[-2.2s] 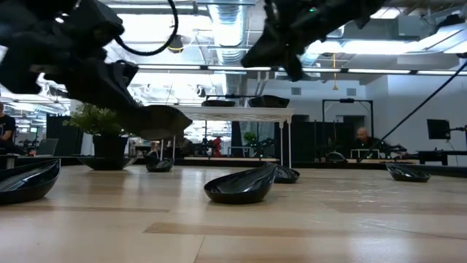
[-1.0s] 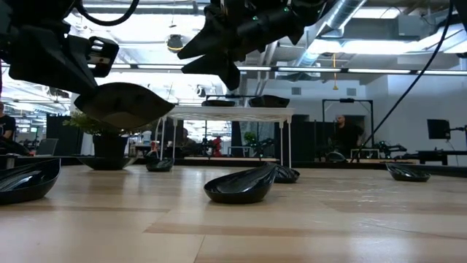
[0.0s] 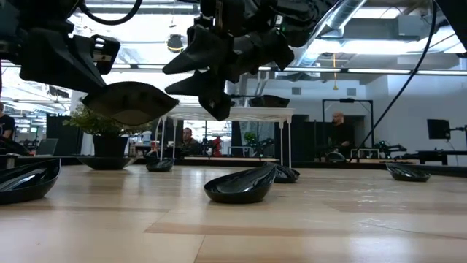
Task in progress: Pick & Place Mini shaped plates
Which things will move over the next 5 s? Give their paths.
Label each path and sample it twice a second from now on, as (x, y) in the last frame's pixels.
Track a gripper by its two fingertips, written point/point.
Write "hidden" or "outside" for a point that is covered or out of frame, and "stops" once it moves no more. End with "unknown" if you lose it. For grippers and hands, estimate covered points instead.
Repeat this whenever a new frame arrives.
black leaf-shaped mini plate: (130, 103) (135, 89) (144, 88) (143, 86) (145, 88) (144, 85) (145, 84) (146, 85) (158, 78) (177, 65) (197, 53)
robot's left gripper: (104, 103)/(104, 103) (107, 90)/(107, 90) (117, 87)/(117, 87) (116, 87)/(116, 87) (118, 88)/(117, 88) (118, 87)/(117, 87) (118, 88)/(117, 88) (118, 87)/(117, 87) (122, 83)/(118, 84) (139, 66)/(126, 68) (140, 36)/(137, 34)
robot's right gripper: (163, 70)/(165, 88) (162, 71)/(164, 89) (160, 70)/(162, 88) (160, 80)/(163, 94) (161, 78)/(164, 94) (162, 85)/(166, 99) (162, 84)/(166, 98) (164, 89)/(165, 94) (164, 91)/(164, 91) (170, 86)/(170, 87) (196, 55)/(196, 55)

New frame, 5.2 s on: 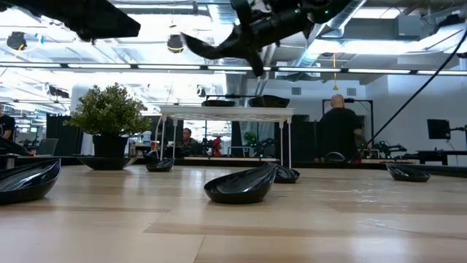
black leaf-shaped mini plate: (204, 47) (211, 69) (217, 85) (220, 103) stops
robot's left gripper: (138, 40)/(139, 35) (140, 49)/(144, 38) (140, 48)/(145, 37) (140, 48)/(145, 37) (140, 58)/(145, 49) (131, 118)/(137, 117) (123, 146)/(129, 147) (99, 166)/(103, 167) (110, 153)/(112, 158) (96, 164)/(96, 170) (99, 161)/(99, 167)
robot's right gripper: (211, 53)/(211, 53) (225, 75)/(225, 75) (227, 85)/(227, 85) (226, 85)/(228, 87) (234, 43)/(237, 45) outside outside outside outside outside outside

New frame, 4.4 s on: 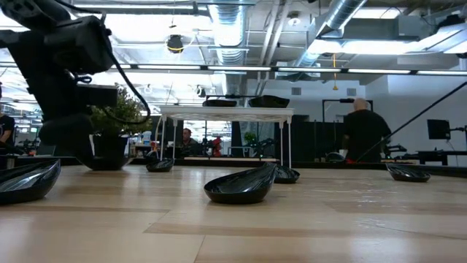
black leaf-shaped mini plate: (105, 163) (105, 163) (104, 163) (105, 162) (122, 152) (160, 103) (161, 47) (152, 27) (144, 23) (148, 23) (152, 23)
robot's left gripper: (91, 167)/(92, 173) (99, 161)/(99, 167) (94, 166)/(94, 173) (96, 169)/(96, 171) (116, 157)/(116, 157) (148, 110)/(148, 110) (138, 40)/(138, 40) (117, 34)/(117, 35) (112, 25)/(111, 25) (115, 25)/(115, 25) (122, 26)/(121, 27)
robot's right gripper: outside outside (275, 3)/(276, 3) (277, 7)/(278, 7) (276, 6)/(278, 7) outside outside/(228, 2) outside/(188, 5) (165, 7)/(172, 31) (171, 15)/(178, 38) (174, 19)/(179, 38)

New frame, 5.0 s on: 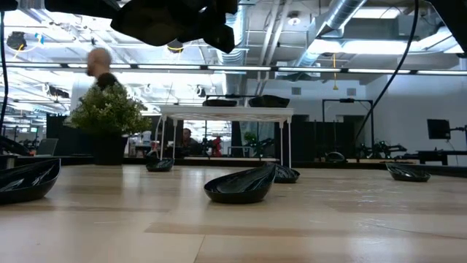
black leaf-shaped mini plate: (152, 23) (152, 20) (153, 17) (168, 17) (199, 22) (218, 26) (217, 49) (216, 71) (216, 91) (220, 99) (220, 102)
robot's left gripper: (122, 26)/(121, 27) (121, 24)/(121, 24) (128, 8)/(126, 8) (142, 10)/(128, 6) (141, 33)/(132, 25) (136, 51)/(135, 42) (139, 48)/(145, 43) (138, 57)/(145, 52) (138, 57)/(145, 52) (139, 56)/(145, 51) (143, 54)/(148, 47)
robot's right gripper: (174, 19)/(179, 38) (176, 25)/(178, 32) (176, 28)/(176, 28) (184, 30)/(184, 30) (219, 33)/(219, 34) (229, 24)/(229, 24) (228, 64)/(228, 64) (229, 86)/(229, 86) (229, 88)/(230, 89) (229, 89)/(232, 90) (225, 61)/(232, 63)

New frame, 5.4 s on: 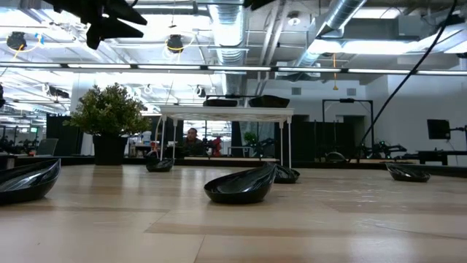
robot's left gripper: (143, 43)/(146, 33) (133, 47)/(132, 29) (106, 68)/(105, 43) (122, 75)/(121, 51) (115, 52)/(108, 25) (75, 81)/(69, 66) (27, 107)/(33, 91) (39, 145)/(49, 131) (19, 167)/(31, 154) (22, 186)/(35, 173) (23, 201)/(37, 188)
robot's right gripper: (244, 7)/(250, 9) outside outside outside outside outside outside stops

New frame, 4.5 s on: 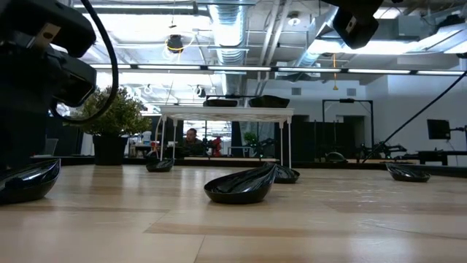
black teardrop-shaped mini plate: (22, 183) (24, 176) (27, 169) (29, 161) (111, 98) (144, 87) (165, 89) (181, 91) (179, 98) (177, 105) (177, 105)
robot's left gripper: (22, 186)/(35, 173) (23, 201)/(37, 188) (24, 196)/(27, 194) (38, 177)/(38, 177) (130, 98)/(130, 98) (153, 81)/(153, 81) (167, 85)/(167, 85) (177, 100)/(177, 100) (176, 106)/(176, 106) (173, 107)/(176, 106) (177, 82)/(179, 81)
robot's right gripper: outside outside outside outside outside/(304, 7) (282, 26)/(284, 38) (275, 50)/(279, 55) (278, 61)/(283, 64) (280, 64)/(284, 67) stops

